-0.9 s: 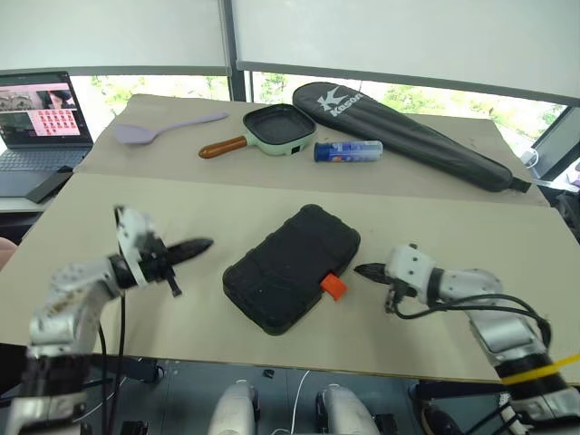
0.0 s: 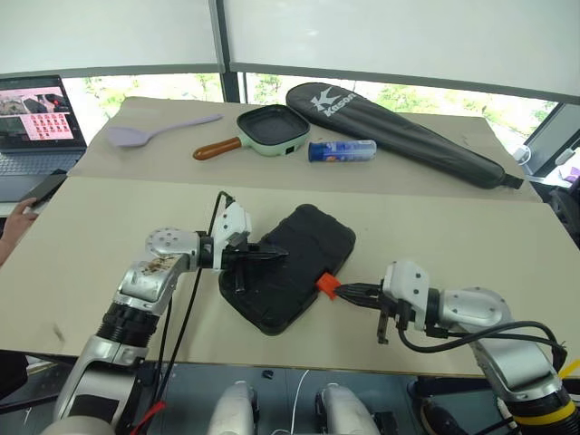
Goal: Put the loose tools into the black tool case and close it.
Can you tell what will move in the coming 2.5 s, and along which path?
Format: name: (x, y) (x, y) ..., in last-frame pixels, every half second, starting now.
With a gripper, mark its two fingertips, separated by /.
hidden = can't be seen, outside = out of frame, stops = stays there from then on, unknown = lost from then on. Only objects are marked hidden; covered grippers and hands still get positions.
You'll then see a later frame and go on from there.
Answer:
left gripper: (288, 253)/(287, 256) (286, 252)/(285, 255) (285, 251)/(284, 254) (283, 252)/(282, 255) (285, 257)/(283, 260) (280, 264)/(278, 266)
right gripper: (334, 289)/(334, 292) (327, 288)/(327, 292) (322, 288)/(322, 291) (319, 287)/(319, 290) (314, 287)/(314, 290) (322, 286)/(321, 292)

